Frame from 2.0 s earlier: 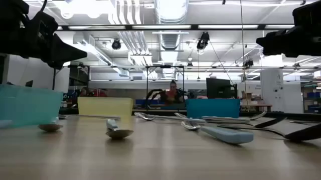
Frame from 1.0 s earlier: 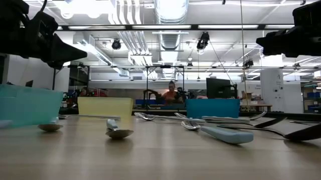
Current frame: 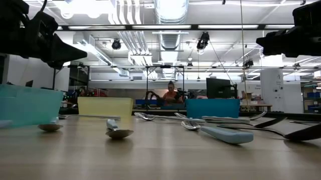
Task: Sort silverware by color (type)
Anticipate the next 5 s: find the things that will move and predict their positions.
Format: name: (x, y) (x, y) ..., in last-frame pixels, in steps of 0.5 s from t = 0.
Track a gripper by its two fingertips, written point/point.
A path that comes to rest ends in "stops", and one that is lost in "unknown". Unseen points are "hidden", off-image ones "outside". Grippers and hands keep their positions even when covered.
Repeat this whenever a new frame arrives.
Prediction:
robot's left gripper: (86, 56)/(86, 56) (86, 56)/(86, 56) (86, 56)/(86, 56) (86, 56)/(86, 56) (86, 56)/(86, 56) (86, 56)/(86, 56) (88, 37)/(88, 37) (86, 25)/(86, 25) outside outside (102, 8)/(102, 8)
robot's right gripper: (256, 51)/(256, 51) (256, 51)/(255, 51) (256, 51)/(256, 51) (256, 51)/(256, 51) (256, 51)/(256, 51) (256, 50)/(255, 50) (251, 41)/(250, 42) (241, 49)/(241, 50) (225, 38)/(225, 38) (227, 54)/(228, 54) (266, 79)/(267, 80)

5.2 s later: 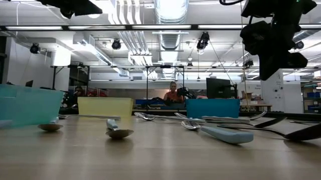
black spoon: (315, 123) (315, 123) (315, 123) (315, 123) (315, 123) (314, 123) (313, 123) (308, 121) (250, 94) (181, 62) (149, 55)
robot's left gripper: (104, 13)/(104, 13) (108, 16)/(108, 16) (108, 20)/(108, 20) (107, 20)/(107, 20) (108, 21)/(108, 21) (108, 21)/(108, 21) (108, 21)/(108, 21) (108, 21)/(108, 21) (108, 20)/(108, 20) (108, 20)/(108, 20) (101, 17)/(101, 17)
robot's right gripper: (260, 78)/(260, 78) (226, 72)/(226, 72) (306, 104)/(307, 104) outside (312, 115)/outside (313, 127)/(320, 123) (320, 133)/outside (309, 123)/(310, 123) (231, 89)/(231, 89) (160, 54)/(160, 54) (130, 52)/(130, 52)

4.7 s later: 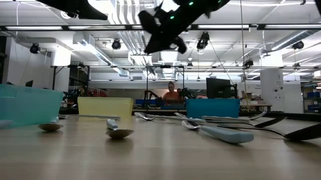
black spoon: (156, 51) (145, 57) (133, 63) (121, 69) (118, 74) (115, 80) (116, 86) (117, 87) (118, 90) stops
robot's left gripper: (106, 19)/(106, 19) (99, 16)/(99, 16) (99, 16)/(99, 16) (99, 16)/(99, 16) (96, 19)/(96, 19) (93, 17)/(93, 17) (93, 17)/(93, 17) (92, 17)/(92, 17) (92, 18)/(92, 18) stops
robot's right gripper: (142, 53)/(142, 53) (128, 49)/(129, 50) (129, 52)/(129, 52) (125, 66)/(125, 67) (118, 75)/(119, 75) (119, 78)/(119, 78) (120, 83)/(121, 83) (121, 83)/(121, 84) (122, 86)/(123, 86) (123, 86)/(123, 86) (126, 88)/(126, 88)

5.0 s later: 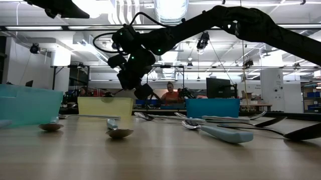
black spoon: (119, 91) (113, 100) (107, 108) (100, 114) stops
robot's left gripper: (90, 17)/(90, 17) (90, 18)/(90, 18) (90, 18)/(90, 18) (90, 18)/(90, 18) (90, 18)/(90, 18) (96, 12)/(96, 12) (119, 18)/(119, 18) (121, 58)/(121, 58) (104, 83)/(104, 83) (101, 86)/(101, 86) (104, 99)/(102, 99)
robot's right gripper: (126, 88)/(126, 88) (127, 87)/(127, 87) (125, 86)/(128, 89) (124, 84)/(130, 89) (120, 59)/(125, 61) (169, 46)/(169, 47) (179, 21)/(178, 24) (194, 13)/(192, 15) (203, 24)/(200, 25) (202, 32)/(200, 33) (203, 34)/(201, 34)

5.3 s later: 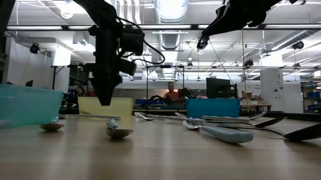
gray-handled spoon: (89, 117) (89, 117) (88, 117) (93, 103) (103, 80) (66, 44) (18, 68) (18, 81) (19, 89) (21, 95) (22, 98)
robot's left gripper: (106, 107)/(103, 107) (103, 119)/(99, 119) (101, 120)/(101, 120) (110, 110)/(109, 110) (120, 74)/(119, 74) (85, 41)/(84, 40) (39, 70)/(38, 70) (42, 79)/(41, 79) (43, 89)/(42, 89) (41, 93)/(39, 92) (44, 90)/(41, 89)

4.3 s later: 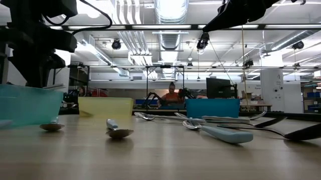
gray-handled spoon: (20, 93) (21, 97) (23, 101) stops
robot's left gripper: (41, 93)/(39, 92) (42, 93)/(39, 92) (61, 73)/(59, 72) (100, 48)/(98, 47) (116, 19)/(114, 19) (108, 19)/(107, 19) (108, 27)/(107, 28) stops
robot's right gripper: (204, 30)/(202, 31) (204, 30)/(202, 31) (200, 22)/(199, 25) (192, 30)/(194, 36) (189, 46)/(192, 50) (218, 63)/(221, 65) (218, 71)/(225, 72) (212, 86)/(219, 85) (208, 95)/(215, 94) (200, 94)/(207, 93) (204, 99)/(212, 98)

